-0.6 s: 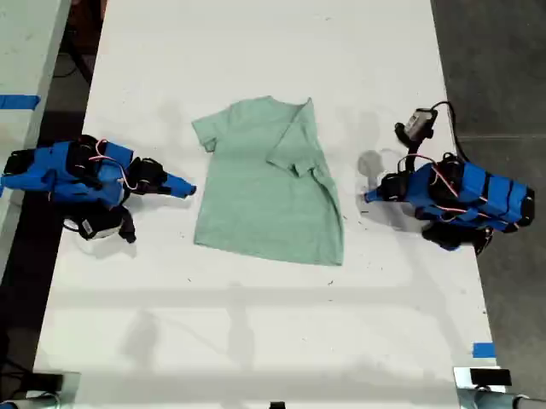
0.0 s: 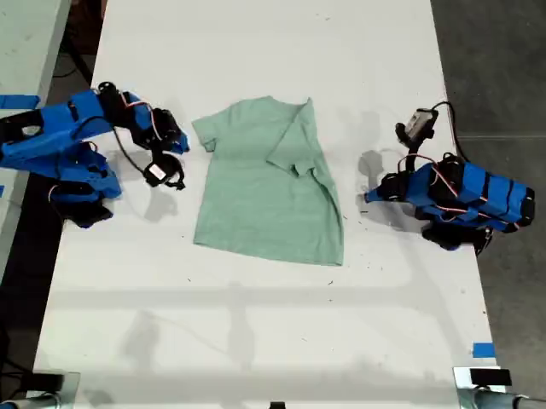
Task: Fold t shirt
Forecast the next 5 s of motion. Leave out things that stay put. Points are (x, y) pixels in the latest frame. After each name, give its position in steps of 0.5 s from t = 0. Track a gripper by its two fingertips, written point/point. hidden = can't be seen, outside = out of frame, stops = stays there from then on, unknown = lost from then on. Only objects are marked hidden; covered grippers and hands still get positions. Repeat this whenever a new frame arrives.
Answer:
robot's left gripper: (188, 147)/(189, 146) (188, 122)/(201, 120) (195, 130)/(195, 130) (219, 107)/(220, 107) (186, 126)/(200, 123) (191, 130)/(192, 130) (221, 112)/(221, 112) (255, 137)/(258, 137) (244, 124)/(259, 123) (184, 118)/(184, 118) (189, 158)/(190, 158)

